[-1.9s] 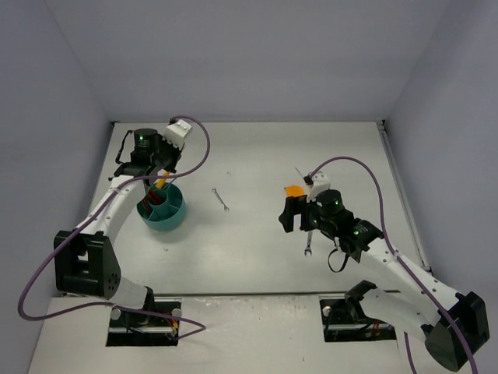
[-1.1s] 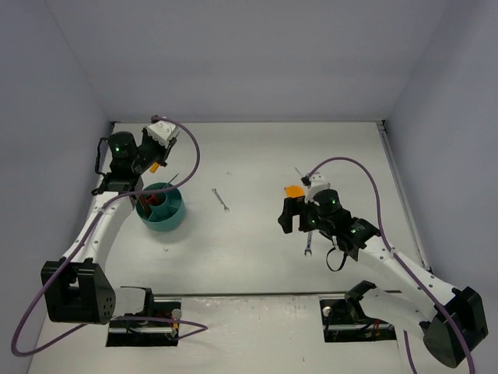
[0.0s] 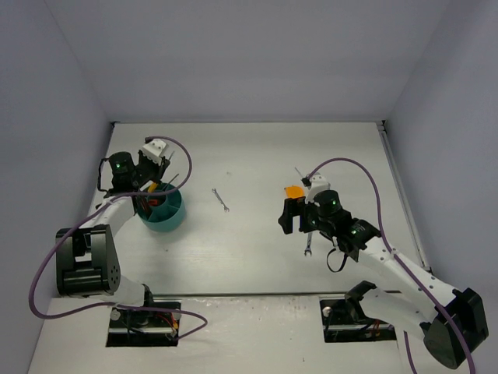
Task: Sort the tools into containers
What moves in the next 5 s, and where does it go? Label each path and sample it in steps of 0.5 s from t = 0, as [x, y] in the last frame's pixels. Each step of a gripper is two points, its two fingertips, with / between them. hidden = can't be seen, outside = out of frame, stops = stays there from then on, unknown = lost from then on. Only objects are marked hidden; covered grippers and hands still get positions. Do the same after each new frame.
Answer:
small orange screwdriver: [307, 181] [307, 181] [307, 181] [307, 181] [307, 181] [307, 181] [304, 180] [270, 176] [250, 174] [245, 177] [241, 176]
robot's left gripper: [168, 160]/[170, 162] [166, 168]/[169, 169] [158, 161]/[167, 165] [136, 141]/[154, 144] [135, 173]/[158, 170] [143, 182]/[166, 180] [158, 184]/[179, 182] [205, 166]/[224, 164] [228, 160]/[243, 159] [240, 160]/[249, 160] [244, 159]/[247, 159]
robot's right gripper: [279, 220]/[304, 214] [279, 220]/[304, 214] [279, 220]/[304, 214] [282, 210]/[308, 206] [298, 179]/[310, 179] [305, 185]/[316, 183] [308, 184]/[310, 184] [264, 169]/[267, 167] [250, 180]/[253, 178] [244, 183]/[247, 181] [242, 183]/[248, 179]

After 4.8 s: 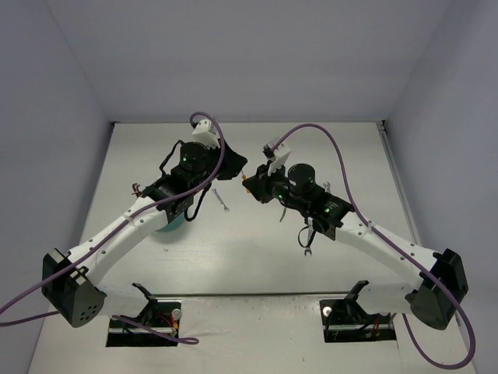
small orange screwdriver: [244, 176] [237, 176] [181, 168] [157, 177] hidden hidden [138, 196] [138, 196] hidden hidden hidden
orange tape measure: [294, 193] [294, 193] [294, 193] [294, 193] [294, 193] [294, 193] [294, 193] [294, 193] [294, 193] [289, 195] [267, 194]
robot's left gripper: [244, 159]/[246, 159] [236, 157]/[238, 158] [166, 140]/[168, 141] [160, 167]/[162, 168] [156, 175]/[158, 176] [143, 164]/[160, 166] [127, 147]/[153, 146] [142, 173]/[166, 172] [147, 173]/[171, 174] [153, 173]/[176, 173] [201, 177]/[219, 177]
robot's right gripper: [244, 182]/[246, 180] [238, 187]/[256, 175] [260, 192]/[281, 181] [267, 195]/[288, 186] [268, 196]/[289, 186] [268, 196]/[289, 186] [277, 195]/[299, 191] [285, 191]/[309, 191] [281, 193]/[303, 193] [282, 195]/[297, 194] [260, 193]/[274, 189]

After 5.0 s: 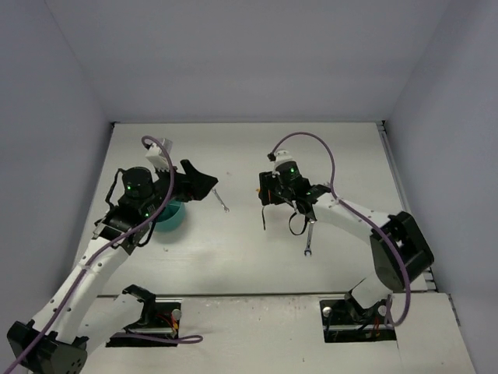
orange tape measure: [267, 194] [258, 189] [254, 191] [254, 194] [250, 196] [224, 188] [184, 185] [175, 192] [174, 198] hidden [170, 206]
robot's left gripper: [197, 177]/[216, 177] [235, 173]/[255, 173] [237, 177]/[258, 177] [247, 189]/[262, 190] [255, 192]/[260, 192] [219, 180]/[225, 180] [171, 172]/[178, 171] [166, 178]/[172, 177] [167, 188]/[173, 186] [162, 191]/[179, 185] [167, 176]/[187, 171]
robot's right gripper: [262, 195]/[276, 191] [251, 192]/[264, 185] [250, 196]/[262, 187] [250, 200]/[261, 190] [250, 202]/[261, 192] [249, 204]/[269, 187] [255, 203]/[277, 187] [256, 208]/[278, 192] [256, 208]/[278, 193] [257, 208]/[279, 194] [255, 205]/[269, 197]

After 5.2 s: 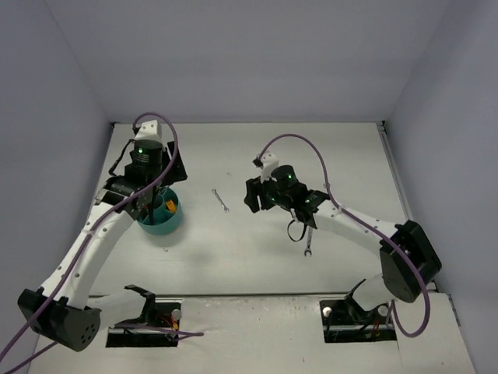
small silver wrench: [220, 199] [220, 199] [220, 199] [228, 206] [246, 221] [253, 228] [253, 228] [252, 227] [248, 207] [241, 199] [235, 198]
robot's left gripper: [160, 171]/[181, 167] [139, 198]/[165, 195] [134, 205]/[160, 202] [132, 206]/[156, 201] [132, 205]/[156, 201] [132, 205]/[156, 201] [132, 206]/[156, 201] [152, 204]/[174, 200] [172, 197]/[189, 189] [207, 195]/[223, 190] [221, 186]/[234, 183]
robot's right gripper: [246, 200]/[259, 193] [218, 199]/[225, 194] [219, 201]/[223, 198] [219, 202]/[221, 200] [250, 228]/[254, 225] [254, 233]/[259, 229] [249, 230]/[254, 227] [251, 228]/[252, 226] [247, 210]/[248, 209] [241, 199]/[243, 197] [234, 199]/[235, 198]

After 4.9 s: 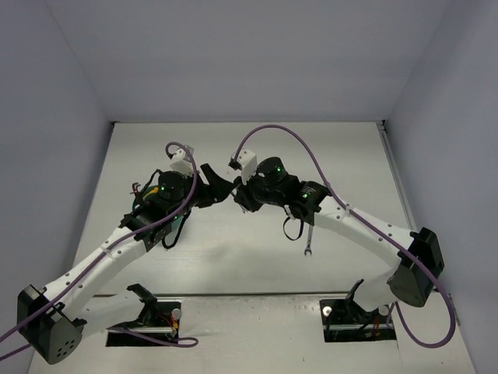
small silver wrench: [236, 198] [232, 199] [213, 203] [160, 216] [156, 214] [155, 210] [158, 207] [157, 208] stops
robot's left gripper: [218, 188]/[233, 184] [226, 185]/[229, 184] [210, 188]/[213, 188] [147, 208]/[149, 206] [139, 210]/[141, 208] [137, 203]/[139, 201] [144, 199]/[146, 197] [143, 202]/[145, 200] stops
robot's right gripper: [235, 199]/[237, 197] [232, 201]/[234, 199] [225, 212]/[240, 194] [234, 217]/[250, 198] [241, 219]/[257, 200] [241, 219]/[258, 200] [242, 219]/[259, 201] stops

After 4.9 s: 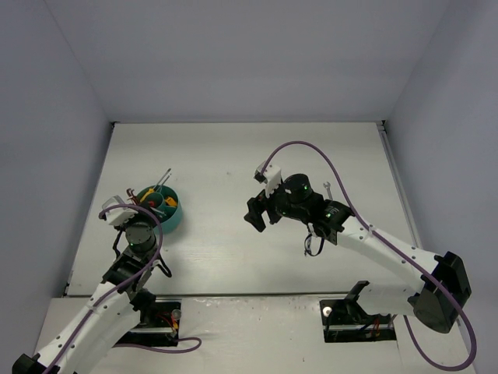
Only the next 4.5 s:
yellow-handled screwdriver: [153, 189] [156, 186] [154, 184] [151, 184] [145, 192] [143, 203] hidden hidden [157, 187] [152, 189]
orange tape measure: [170, 202] [170, 203] [171, 198] [170, 193] [167, 189] hidden hidden hidden hidden hidden
small silver wrench: [154, 209] hidden hidden hidden [170, 192] hidden [174, 193] hidden hidden [181, 205]
robot's left gripper: [140, 203]/[142, 201] [139, 202]/[141, 200] [144, 199]/[146, 197] [150, 196]/[152, 195] [164, 187]/[167, 187] [171, 182]/[174, 182] [169, 178]/[172, 178] [176, 184]/[179, 184] [179, 188]/[181, 189] [180, 187]/[182, 187]

